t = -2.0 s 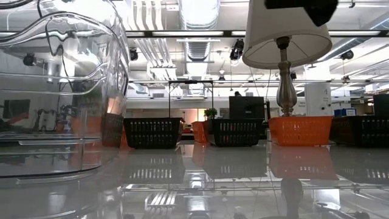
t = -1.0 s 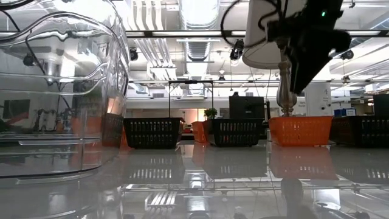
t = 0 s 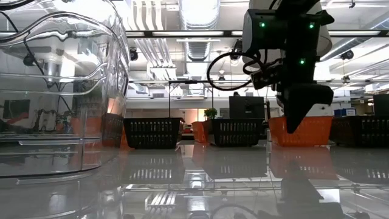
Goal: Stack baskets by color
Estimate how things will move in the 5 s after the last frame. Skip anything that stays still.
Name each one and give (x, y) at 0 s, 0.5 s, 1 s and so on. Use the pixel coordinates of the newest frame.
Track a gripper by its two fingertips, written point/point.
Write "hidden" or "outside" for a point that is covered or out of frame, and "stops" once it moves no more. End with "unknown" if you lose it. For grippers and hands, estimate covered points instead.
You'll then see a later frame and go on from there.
orange plastic basket: (300, 131) (300, 99) (250, 71) (212, 77) (206, 100) (210, 109) (212, 116) (213, 124) (212, 127) stops
right gripper: (290, 133)/(288, 131) (291, 97)/(290, 95) (241, 64)/(240, 62) (202, 73)/(201, 71) (198, 99)/(198, 97) (203, 109)/(203, 108) (205, 114)/(205, 113) (208, 112)/(207, 110) (212, 91)/(211, 90) (214, 72)/(212, 70) (203, 66)/(200, 63)

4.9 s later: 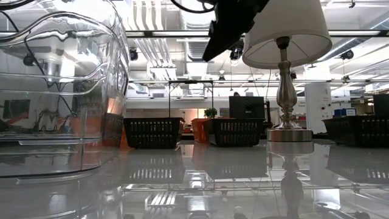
black plastic basket: (153, 133) (153, 133) (153, 133) (153, 133) (164, 106) (175, 80) (208, 81) (232, 94) (227, 107) (228, 110) (229, 114)
right gripper: (206, 61)/(203, 58) (190, 84)/(189, 81) (173, 106)/(175, 104) (157, 128)/(160, 127) (170, 98)/(172, 96) (182, 67)/(184, 65) (218, 68)/(218, 66) (244, 85)/(243, 82) (238, 98)/(237, 96) (238, 100)/(236, 97) (239, 101)/(235, 99)

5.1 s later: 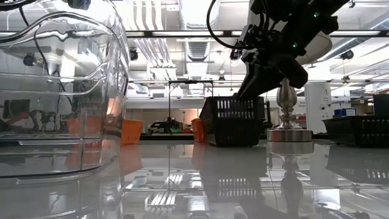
black plastic basket: (229, 114) (231, 122) (233, 130) stops
black plastic basket: (364, 131) (364, 131) (364, 131) (364, 131) (364, 131) (364, 131) (364, 131) (364, 131) (364, 124) (327, 98) (262, 83)
right gripper: (239, 102)/(235, 99) (242, 97)/(237, 94) (245, 92)/(239, 88) (277, 92)/(271, 88) (309, 92)/(303, 89) (333, 100)/(327, 97) (343, 121)/(339, 116) (354, 142)/(351, 135) (345, 129)/(343, 124) (304, 101)/(305, 98) (242, 89)/(244, 86)

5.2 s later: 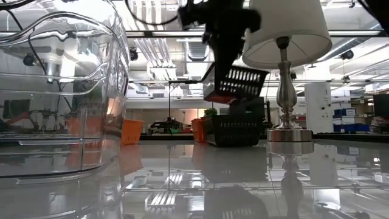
black plastic basket: (235, 84) (233, 102) (233, 110) (232, 118) (231, 127) (236, 127) stops
left gripper: outside outside outside outside outside outside outside (74, 29)/(85, 29) (79, 38)/(93, 39) (88, 57)/(100, 60) (89, 79)/(106, 82)
right gripper: (217, 91)/(219, 88) (218, 110)/(220, 108) (210, 109)/(212, 107) (202, 109)/(204, 107) (194, 108)/(196, 106) (197, 112)/(197, 110) (205, 89)/(205, 86) (217, 47)/(215, 44) (237, 19)/(234, 16) (262, 5)/(260, 4) (273, 3)/(271, 2)

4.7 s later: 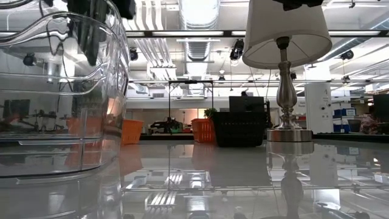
orange plastic basket: (108, 131) (108, 131) (108, 131) (110, 129) (112, 127) (143, 97) (192, 49) (208, 72) (210, 97) (210, 100) (211, 110)
left gripper: (91, 64)/(103, 68) (88, 89)/(107, 92) (84, 113)/(111, 116) (87, 115)/(105, 117) (91, 118)/(98, 118) (127, 91)/(130, 90) (185, 44)/(186, 43) (204, 70)/(205, 69) (207, 97)/(208, 96) (208, 100)/(209, 99) (209, 100)/(210, 99)
right gripper: (272, 0)/(270, 0) (274, 5)/(272, 3) (275, 9)/(274, 5) (275, 9)/(274, 5) (275, 9)/(274, 5) (279, 11)/(277, 7) (284, 14)/(283, 10) (292, 10)/(291, 5) (294, 11)/(292, 7) stops

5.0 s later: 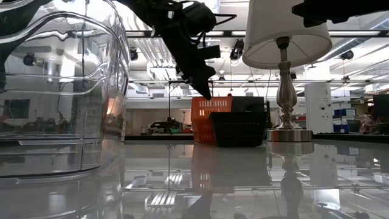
orange plastic basket: (211, 110) (211, 111) (209, 112) (208, 113) (208, 128) stops
nested clear plastic bins: (56, 89) (56, 89) (56, 89) (56, 89) (56, 89) (56, 89) (56, 89) (56, 89) (63, 93) (72, 100) (72, 100)
left gripper: (209, 100)/(210, 99) (211, 99)/(212, 100) (213, 102)/(213, 102) (212, 102)/(212, 103) (216, 100)/(216, 100) (215, 63)/(219, 61) outside outside (48, 108)/(52, 106) (101, 79)/(104, 77) (123, 32)/(127, 30)
right gripper: (294, 13)/(292, 9) (294, 13)/(292, 9) (294, 13)/(292, 9) (294, 13)/(292, 9) (294, 13)/(292, 9) (293, 10)/(291, 5) (288, 2)/(287, 0) (277, 5)/(275, 3) (268, 14)/(266, 10) (269, 20)/(267, 15) outside

